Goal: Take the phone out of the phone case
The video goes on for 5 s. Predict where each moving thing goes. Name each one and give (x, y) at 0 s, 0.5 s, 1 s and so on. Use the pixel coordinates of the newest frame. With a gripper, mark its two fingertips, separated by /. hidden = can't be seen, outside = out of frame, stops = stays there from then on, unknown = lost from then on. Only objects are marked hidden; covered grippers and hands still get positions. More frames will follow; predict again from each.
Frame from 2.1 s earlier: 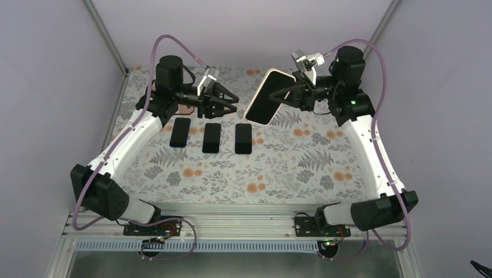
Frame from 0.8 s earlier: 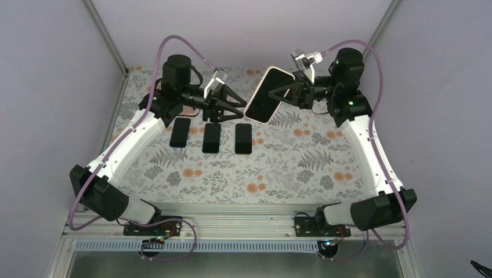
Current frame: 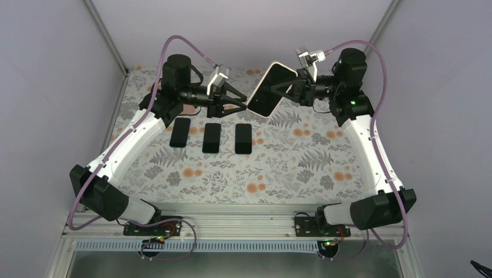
black phone: (272, 90) (273, 89) (271, 89) (265, 98) (261, 107) (258, 116) (257, 118) (257, 112) (256, 106) (249, 94) (244, 91)
cream phone case: (272, 90) (273, 89) (271, 89) (265, 98) (261, 107) (258, 116) (257, 118) (257, 112) (256, 106) (249, 94) (244, 91)
robot's left gripper: (246, 99)/(246, 107) (246, 99)/(246, 105) (248, 99)/(248, 104) (249, 104)/(249, 108) (251, 109)/(250, 113) (252, 116)/(251, 120) (252, 121)/(252, 123) (251, 116)/(251, 118) (251, 109)/(251, 110) (243, 98)/(243, 98) (238, 96)/(239, 96)
robot's right gripper: (271, 89)/(270, 87) (271, 88)/(271, 86) (269, 88)/(269, 87) (263, 98)/(262, 97) (259, 108)/(258, 107) (255, 116)/(255, 115) (255, 117)/(254, 117) (254, 112)/(253, 111) (256, 98)/(256, 90) (258, 83)/(274, 71) (235, 106)/(252, 87)

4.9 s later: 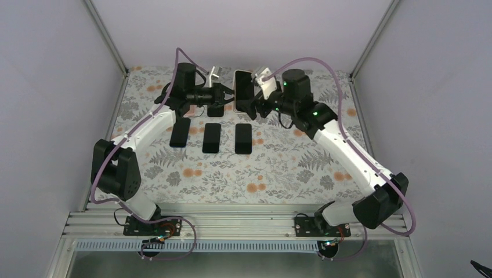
black phone: (244, 91) (243, 92) (242, 89) (241, 88) (241, 86) (242, 83) (244, 85) (243, 85) (248, 79) (279, 51) (295, 49)
cream phone case: (244, 91) (243, 92) (242, 89) (241, 88) (241, 86) (241, 83) (242, 85) (240, 86) (235, 85) (229, 97) (246, 91)
robot's left gripper: (239, 96)/(240, 96) (238, 98)/(239, 97) (236, 95)/(237, 94) (236, 94)/(237, 93) (237, 93)/(238, 92) (238, 93)/(239, 92) (238, 94)/(239, 92) (237, 94)/(238, 93) (233, 93)/(235, 93) (223, 105)/(225, 105) (242, 98)/(243, 98)
robot's right gripper: (237, 102)/(255, 84) (229, 111)/(246, 91) (236, 109)/(251, 92) (238, 105)/(251, 89) (239, 99)/(249, 86) (246, 92)/(247, 91) (247, 92)/(248, 91) (248, 91)/(248, 90) (256, 84)/(256, 83) (286, 61)/(287, 61) (301, 64)/(302, 64)

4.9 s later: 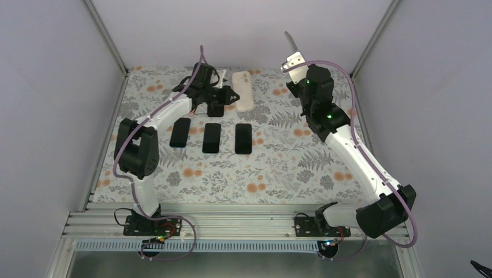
black phone: (294, 48) (299, 51) (299, 52) (298, 53) (297, 54) (296, 55) (298, 52) (301, 47) (293, 55) (277, 66) (269, 72)
cream phone case: (243, 91) (264, 85) (269, 94) (269, 97) (269, 101) stops
robot's left gripper: (237, 98)/(239, 98) (258, 92)/(260, 92) (264, 99)/(266, 99) (265, 103)/(267, 103) (264, 101)/(267, 102) (261, 102)/(270, 102) (262, 74)/(272, 74) (236, 52)/(245, 51) (233, 59)/(239, 56) (244, 69)/(250, 64) (254, 77)/(258, 72)
robot's right gripper: (300, 64)/(302, 64) (307, 65)/(308, 65) (306, 67)/(307, 67) (306, 67)/(307, 66) (303, 68)/(305, 67) (303, 68)/(304, 68) (305, 67)/(306, 66) (309, 61)/(310, 60) (297, 69)/(298, 68) (281, 80)/(282, 80) (272, 85)/(272, 85)

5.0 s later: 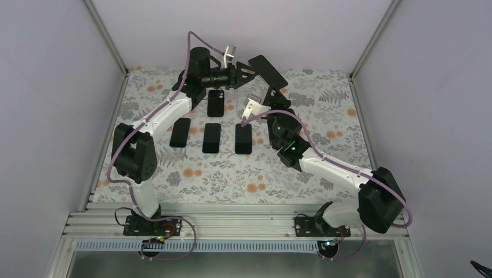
black phone: (268, 72) (265, 78) (262, 82) (262, 96) (264, 120) (268, 134) (270, 136) stops
robot's left gripper: (254, 77)/(258, 72) (257, 79)/(259, 76) (257, 78)/(257, 77) (254, 90)/(255, 89) (261, 117)/(262, 117) (264, 130)/(265, 130) (266, 133)/(268, 133) (267, 133)/(269, 133) (267, 135)/(269, 133) stops
robot's right gripper: (271, 86)/(272, 85) (268, 91)/(269, 91) (266, 97)/(270, 90) (259, 120)/(269, 98) (270, 116)/(288, 94) (278, 133)/(294, 114) (285, 159)/(294, 142) (285, 162)/(289, 144) (281, 158)/(284, 143) stops

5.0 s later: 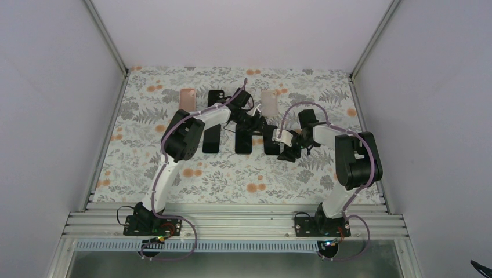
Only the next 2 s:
robot's left gripper: (263, 135)/(271, 132) (260, 134)/(270, 131) (256, 122)/(267, 122) (238, 81)/(253, 88) (178, 70)/(196, 75)
robot's right gripper: (278, 158)/(281, 143) (278, 157)/(281, 142) (276, 148)/(280, 132) (271, 109)/(280, 89) (273, 86)/(287, 69)

